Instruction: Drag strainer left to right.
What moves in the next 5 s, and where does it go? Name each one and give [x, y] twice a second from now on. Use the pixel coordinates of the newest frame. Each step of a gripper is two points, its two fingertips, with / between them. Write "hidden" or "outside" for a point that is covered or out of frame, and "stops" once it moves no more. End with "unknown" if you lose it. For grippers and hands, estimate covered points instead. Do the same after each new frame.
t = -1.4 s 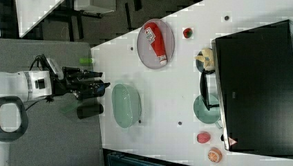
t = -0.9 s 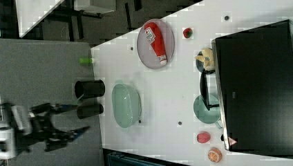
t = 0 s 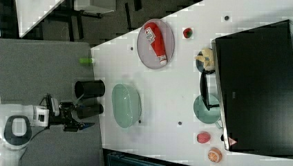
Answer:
green oval strainer: [126, 105] [126, 105] [126, 105] [127, 105] [127, 105] [128, 104] [132, 100] [140, 101] [150, 100] [161, 97] [168, 98]
black robot gripper: [88, 108]/[95, 124] [94, 107]/[98, 125] [112, 98]/[114, 113] [118, 97]/[120, 113] [124, 96]/[126, 114] [130, 94]/[132, 113] [135, 91]/[137, 111] [144, 91]/[145, 111] [155, 89]/[156, 111] [168, 85]/[169, 108] [174, 86]/[175, 110]

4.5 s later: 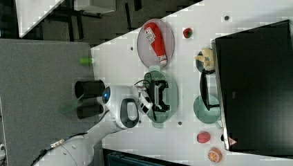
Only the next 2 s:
green oval strainer: [161, 97] [168, 98] stops
black robot gripper: [168, 85]/[169, 108] [175, 86]/[176, 110] [141, 90]/[146, 113] [107, 93]/[116, 115] [73, 97]/[86, 118]

